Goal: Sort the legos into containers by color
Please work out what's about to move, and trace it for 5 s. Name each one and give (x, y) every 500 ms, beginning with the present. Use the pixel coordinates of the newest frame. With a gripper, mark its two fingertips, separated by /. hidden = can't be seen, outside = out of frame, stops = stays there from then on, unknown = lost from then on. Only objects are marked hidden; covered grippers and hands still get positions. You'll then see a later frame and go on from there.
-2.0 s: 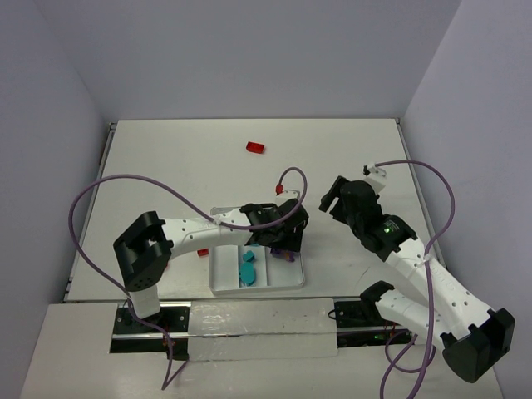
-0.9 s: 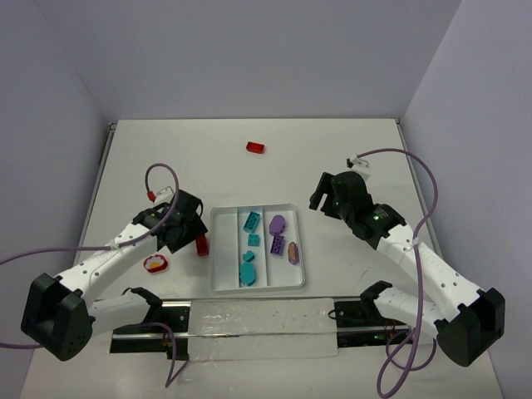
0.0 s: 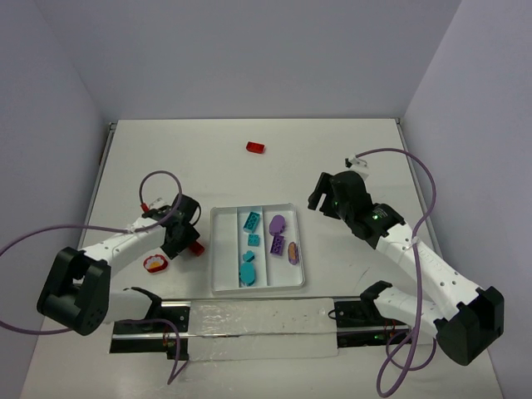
long red brick: (194, 246) (193, 246) (193, 246) (189, 222) (209, 220) (220, 223) stops
robot's left gripper: (177, 253)/(191, 241) (176, 246)/(194, 232) (181, 251)/(197, 239) (183, 230)/(190, 224) (212, 213)/(220, 209) (206, 216)/(229, 209) (228, 162)/(250, 153) (236, 152)/(257, 140) (244, 160)/(259, 143) (250, 157)/(261, 139) (249, 158)/(259, 142)

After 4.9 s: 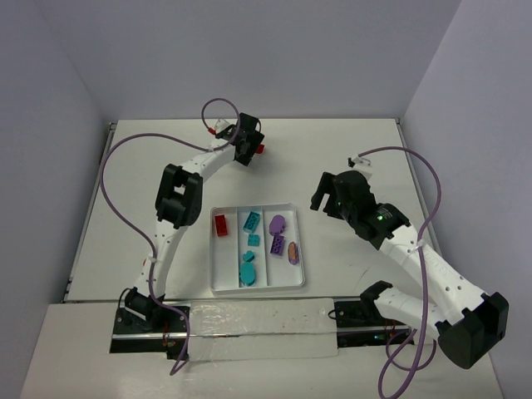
red brick: (255, 147) (255, 147) (255, 147) (256, 147) (263, 149) (267, 147) (269, 146) hidden hidden hidden hidden
robot's left gripper: (249, 158)/(259, 142) (242, 155)/(257, 140) (243, 138)/(260, 126) (245, 142)/(261, 131) (256, 149)/(272, 140) (265, 158)/(285, 152) (252, 158)/(275, 157) (256, 155)/(277, 154) (265, 152)/(281, 151) (270, 153)/(277, 152) (262, 160)/(269, 160)

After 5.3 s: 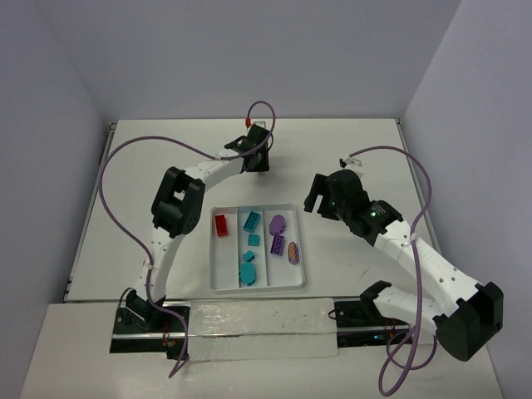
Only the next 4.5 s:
red oval piece with flower print: hidden (155, 263) (155, 263) (155, 263) (155, 263) (155, 263) (156, 263) (159, 258) (178, 228) (206, 234)
robot's left gripper: (258, 168)/(265, 168) (243, 183)/(251, 183) (225, 189)/(233, 188) (218, 230)/(227, 229) (203, 237)/(228, 232) (156, 260)/(175, 237) (146, 276)/(156, 249) (151, 269)/(160, 249) (152, 243)/(162, 230) (203, 225)/(218, 221)

